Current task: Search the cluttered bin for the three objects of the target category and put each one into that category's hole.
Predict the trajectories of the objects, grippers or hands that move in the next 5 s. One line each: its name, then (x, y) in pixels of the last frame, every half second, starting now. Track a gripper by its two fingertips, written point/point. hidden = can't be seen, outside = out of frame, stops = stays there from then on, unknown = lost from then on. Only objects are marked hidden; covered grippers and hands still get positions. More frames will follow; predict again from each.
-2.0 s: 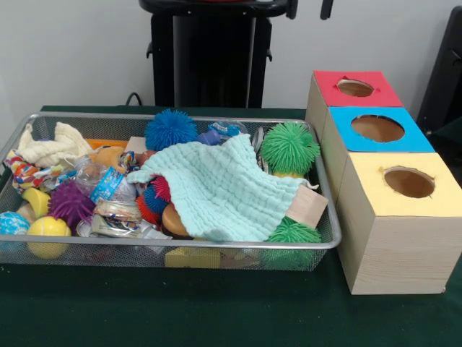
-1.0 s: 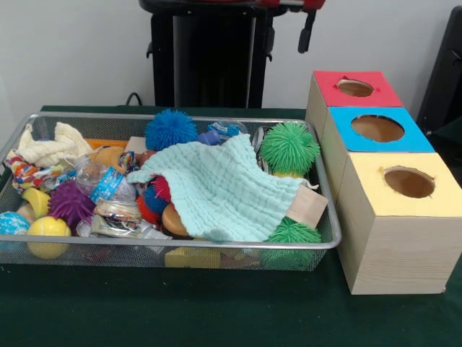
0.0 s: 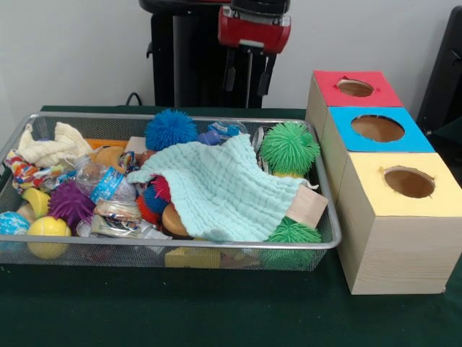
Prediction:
mint green towel: (221, 187) (221, 187) (219, 189) (214, 194) (213, 195) (212, 196) (212, 196) (213, 196) (213, 194) (211, 187) (207, 168)
crumpled polka-dot paper: hidden hidden hidden (232, 176) (232, 176) (233, 178) (233, 178) (234, 178) (234, 176) (232, 170) (229, 167)
gripper: (255, 89)/(230, 86) (250, 125)/(226, 122) (241, 161)/(216, 157) (230, 176)/(205, 172) (230, 178)/(205, 174) (232, 179)/(207, 175) (233, 180)/(207, 176) (228, 175)/(228, 175) (226, 173)/(226, 173) (215, 153)/(215, 153) (206, 101)/(206, 101)

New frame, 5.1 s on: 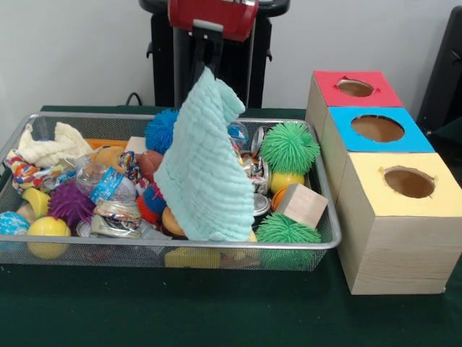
mint green towel: (206, 165) (203, 135) (221, 87) (173, 89) (120, 95) (91, 108) (90, 114) (93, 172) stops
gripper: (201, 92)/(201, 92) (193, 50)/(193, 50) outside outside outside (64, 18)/(64, 18) (76, 28)/(76, 28) (101, 39)/(69, 31) (102, 40)/(71, 32) (157, 47)/(126, 40) (243, 54)/(213, 51)

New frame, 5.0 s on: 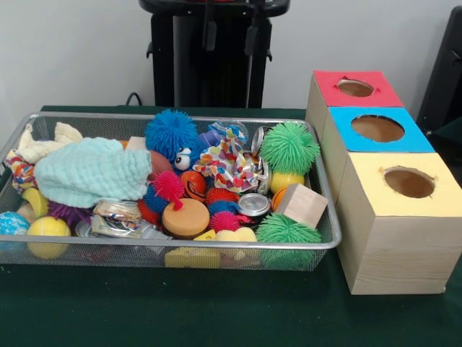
gripper: (241, 53)/(211, 50) (253, 74)/(225, 71) (249, 101)/(222, 98) (257, 128)/(231, 126) (257, 151)/(231, 148) (250, 163)/(225, 160) (254, 167)/(230, 165) (252, 170)/(229, 167) (248, 173)/(228, 171) (233, 173)/(233, 173) (227, 173)/(227, 173)

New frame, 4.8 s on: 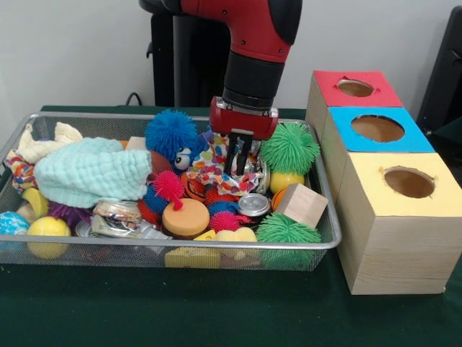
crumpled polka-dot paper: (221, 168) (219, 163) (264, 128) (314, 106) (365, 102) (385, 115) (384, 127) (399, 117) (425, 90) (446, 68) (447, 100)
gripper: (230, 173)/(230, 173) (231, 167)/(231, 167) (272, 133)/(272, 133) (322, 111)/(322, 111) (382, 100)/(382, 100) (398, 123)/(398, 123) (388, 141)/(388, 141) (395, 142)/(395, 142) (443, 96)/(443, 96) outside outside

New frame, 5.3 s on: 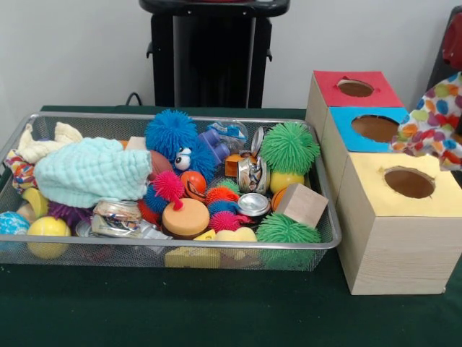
crumpled polka-dot paper: (439, 128) (424, 144) (423, 158) (426, 173) (417, 178) (404, 175) (393, 173) (385, 174) (386, 175) (389, 177) (402, 186)
gripper: outside (441, 152)/(441, 152) (438, 161)/(438, 161) (448, 180)/(448, 180) (431, 189)/(431, 189) (411, 186)/(411, 186) (402, 185)/(402, 185) (392, 189)/(392, 189) (392, 189)/(392, 189) (396, 191)/(396, 191) (401, 210)/(401, 210)

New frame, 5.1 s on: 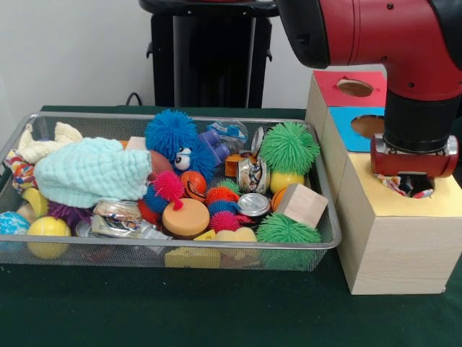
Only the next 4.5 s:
gripper: (401, 212)/(401, 212) (402, 213)/(402, 213) (402, 213)/(402, 213) (409, 215)/(393, 215) (409, 215)/(393, 215) (408, 215)/(393, 214) (408, 210)/(392, 209) (410, 203)/(391, 203) (411, 201)/(391, 201) (412, 200)/(392, 199)

